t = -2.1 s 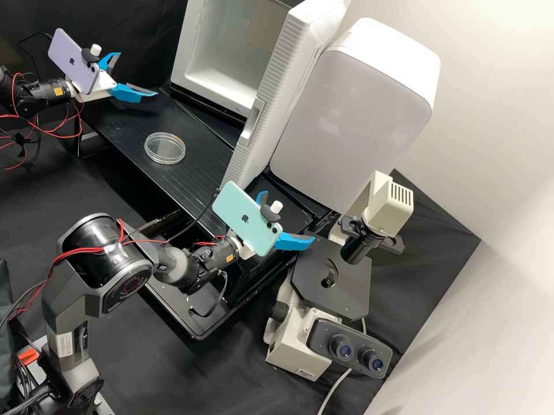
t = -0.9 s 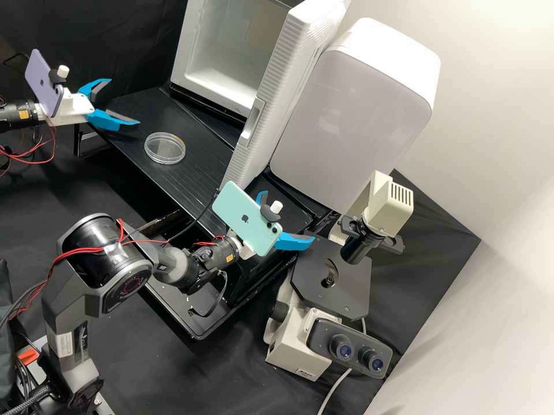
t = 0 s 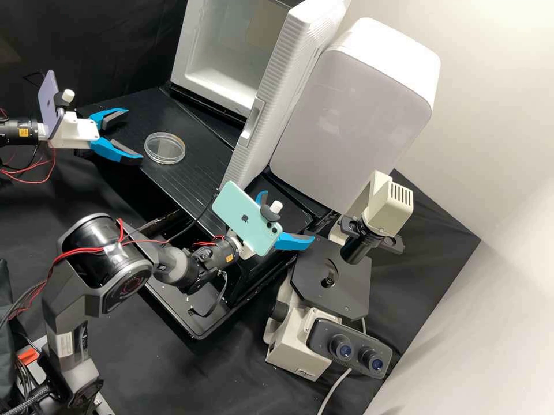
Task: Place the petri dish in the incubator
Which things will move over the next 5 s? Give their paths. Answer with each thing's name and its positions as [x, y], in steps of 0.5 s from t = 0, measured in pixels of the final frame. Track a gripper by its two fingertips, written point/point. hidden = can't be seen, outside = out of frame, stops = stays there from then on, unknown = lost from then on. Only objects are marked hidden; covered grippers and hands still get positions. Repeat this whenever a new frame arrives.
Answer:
left gripper: [129, 110]/[144, 157] [145, 104]/[162, 149] [151, 119]/[164, 165] [152, 116]/[170, 160] [163, 118]/[181, 162] [166, 120]/[185, 164] stops

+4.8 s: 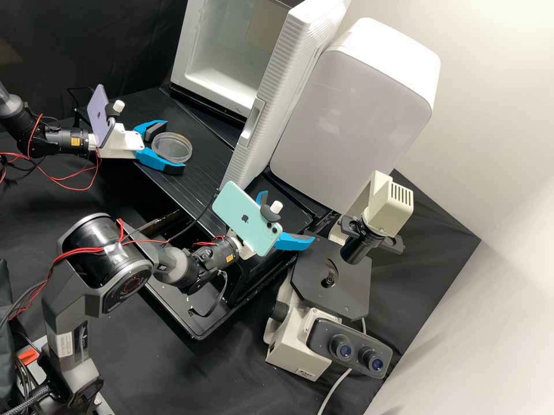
clear petri dish: [171, 148] [171, 148] [172, 147] [173, 146] [173, 145] [170, 140] [173, 119] [184, 95] [201, 81] [212, 80] [222, 80]
left gripper: [167, 122]/[186, 166] [167, 122]/[186, 166] [169, 122]/[187, 163] [172, 124]/[188, 159] [172, 124]/[188, 158] [171, 119]/[184, 153] [173, 98]/[186, 133] [181, 75]/[199, 108] [195, 63]/[219, 92] [204, 64]/[231, 90] [213, 65]/[242, 88]

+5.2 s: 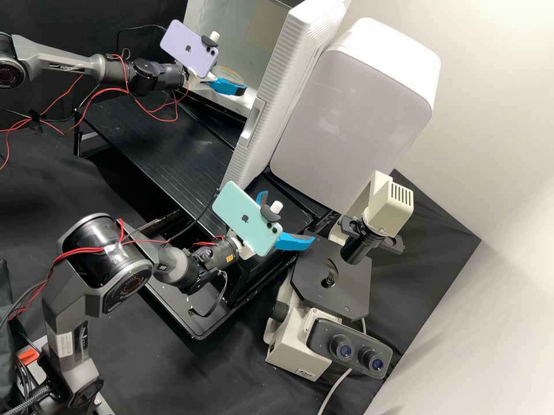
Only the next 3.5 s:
left gripper: [216, 66]/[247, 87] [218, 64]/[249, 84] [219, 66]/[250, 85] [220, 69]/[250, 88] [216, 68]/[252, 90] [208, 70]/[245, 96] [199, 73]/[237, 103] [190, 76]/[229, 111]

